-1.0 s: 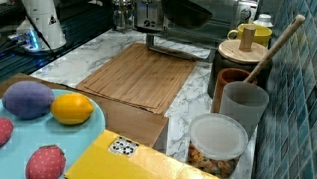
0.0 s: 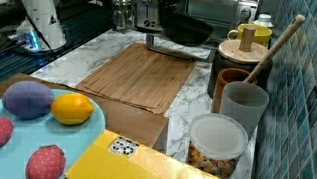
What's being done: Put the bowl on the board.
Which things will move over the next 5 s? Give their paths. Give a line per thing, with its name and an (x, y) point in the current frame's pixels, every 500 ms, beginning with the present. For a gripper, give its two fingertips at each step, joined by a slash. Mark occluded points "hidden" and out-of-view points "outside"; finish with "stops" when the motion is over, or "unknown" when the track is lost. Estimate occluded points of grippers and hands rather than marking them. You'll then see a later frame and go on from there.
black bowl: (188, 29) (157, 51) (136, 67) (131, 72) (129, 74) (126, 75) stops
robot gripper: (163, 25)/(167, 24) (131, 45)/(135, 44) (109, 60)/(113, 59) (103, 66)/(109, 64) (100, 65)/(112, 62) (96, 64)/(116, 61) (96, 63)/(117, 60) (97, 63)/(118, 60) (96, 63)/(116, 59) (98, 63)/(119, 59) (99, 63)/(120, 59)

